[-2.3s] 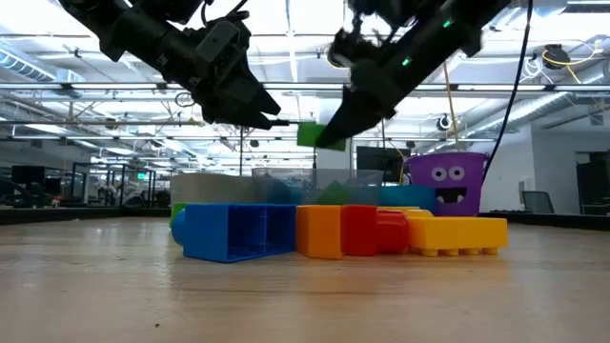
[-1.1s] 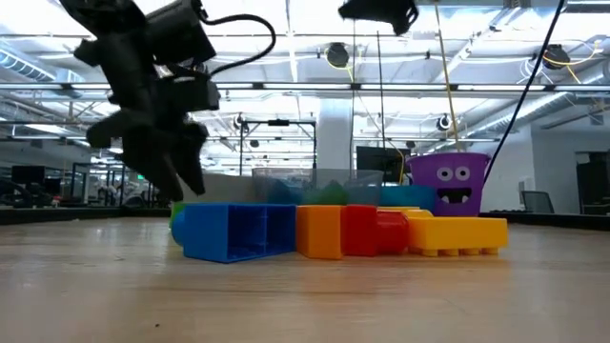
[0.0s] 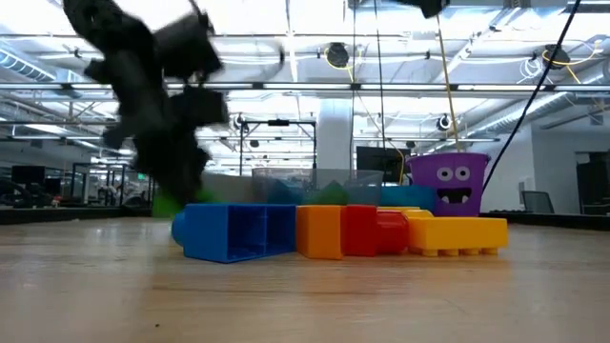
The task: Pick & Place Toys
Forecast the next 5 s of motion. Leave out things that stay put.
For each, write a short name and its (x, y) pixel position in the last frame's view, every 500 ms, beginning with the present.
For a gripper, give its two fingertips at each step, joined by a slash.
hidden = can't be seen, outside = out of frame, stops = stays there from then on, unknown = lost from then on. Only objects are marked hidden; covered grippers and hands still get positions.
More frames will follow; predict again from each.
light green block: (181, 205) (275, 102) (279, 159) (271, 191) hidden hidden hidden hidden hidden (269, 191) (269, 191)
robot's left gripper: (207, 215)/(198, 215) (287, 106)/(290, 103) (286, 155)/(296, 154) (286, 148)/(301, 142) (296, 125)/(287, 108) (286, 186)/(289, 193) (291, 213)/(291, 213) (284, 216)/(285, 217) (271, 236)/(271, 236) (261, 189)/(260, 188) (248, 226)/(242, 238)
robot's right gripper: outside/(374, 1) outside outside stops

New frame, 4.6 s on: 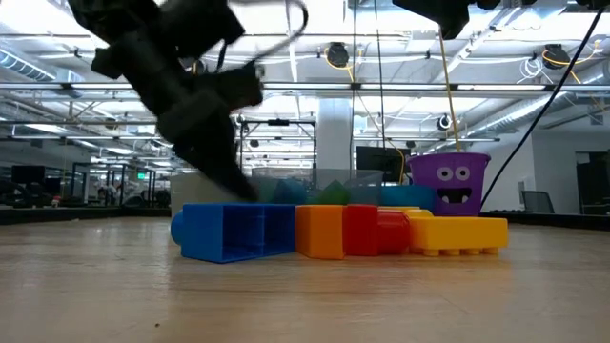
small dark green block: hidden hidden hidden (184, 221) (184, 221) (184, 221) (184, 221) (184, 221) (182, 221) (253, 144) (306, 128)
robot's left gripper: (256, 199)/(255, 199) (248, 231)/(243, 243) (245, 239)/(242, 244) (273, 150)/(276, 149) (291, 141)/(297, 138) (286, 156)/(298, 150) (201, 166)/(210, 153) (182, 207)/(197, 204) (183, 225)/(195, 225) (258, 157)/(265, 151) (311, 128)/(320, 124)

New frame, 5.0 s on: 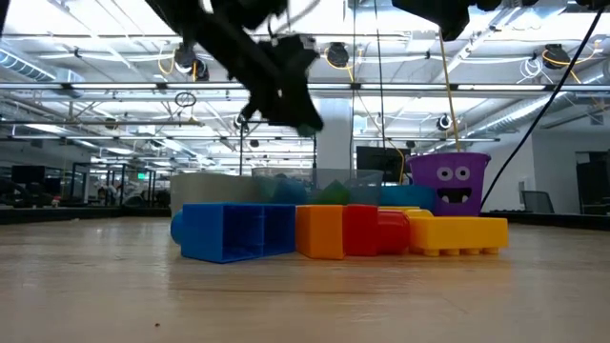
small dark green block: (306, 128) (303, 182) (304, 186) stops
robot's left gripper: (311, 128)/(320, 124) (306, 164)/(322, 158) (297, 123)/(309, 106) (284, 49)/(288, 22) (270, 70)/(277, 51) (268, 68)/(272, 49) (268, 67)/(271, 47) (268, 67)/(271, 48) (273, 84)/(277, 67) (282, 82)/(288, 64) (280, 84)/(287, 66)
robot's right gripper: outside/(393, 3) outside/(393, 6) outside/(387, 15) (361, 110)/(360, 112) (356, 184)/(356, 183) (356, 185)/(356, 185) (363, 196)/(363, 196) (361, 151)/(361, 151) (378, 172)/(373, 169) (379, 206)/(375, 200) (381, 216)/(379, 215)

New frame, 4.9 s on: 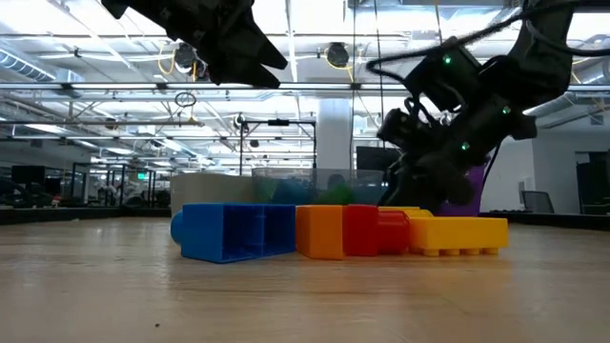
dark green block: hidden (344, 167) (340, 177) (335, 189) (334, 194) stops
flat yellow studded brick: (457, 235) (457, 235) (457, 235) (457, 235) (457, 235) (457, 235) (457, 235) (450, 228) (398, 176) (346, 124) (347, 160)
robot's right gripper: (381, 216)/(379, 214) (373, 170)/(370, 173) (359, 136)/(364, 139) (356, 142)/(366, 146) (348, 132)/(357, 141) (367, 64)/(352, 85) (479, 166)/(443, 169) (472, 238)/(445, 233) (424, 125)/(413, 132) (348, 120)/(352, 123) (353, 139)/(362, 144)

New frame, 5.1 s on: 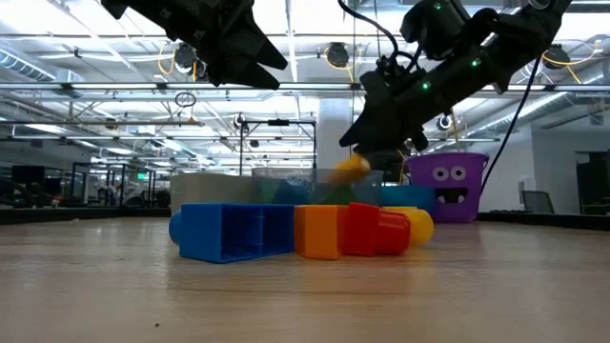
flat yellow studded brick: (349, 171) (353, 196) stops
yellow block with round stud: (399, 226) (399, 226) (399, 226) (393, 225) (387, 224) (388, 224) (389, 224) (377, 192) (354, 149) (326, 148) (323, 151)
robot's right gripper: (352, 139)/(363, 145) (336, 101)/(341, 116) (377, 119)/(368, 134) (422, 200)/(421, 201) (395, 170)/(395, 170) (390, 174)/(388, 177) (390, 212)/(383, 213) (397, 205)/(394, 206) (347, 116)/(349, 120) (335, 153)/(341, 153) (324, 133)/(331, 135)

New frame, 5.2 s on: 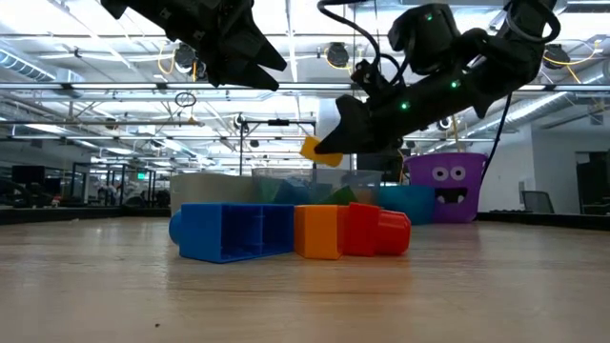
yellow block with round stud: (321, 152) (322, 162) (323, 173) (324, 179) stops
red block: (375, 230) (375, 230) (375, 230) (377, 230) (384, 230) stops
robot's right gripper: (330, 148)/(339, 148) (310, 120)/(318, 129) (336, 165)/(333, 167) (365, 206)/(363, 208) (401, 187)/(399, 190) (397, 206)/(393, 206) (393, 214)/(392, 214) (378, 200)/(378, 201) (374, 196)/(374, 197) (371, 192)/(371, 195) (387, 207)/(384, 207)

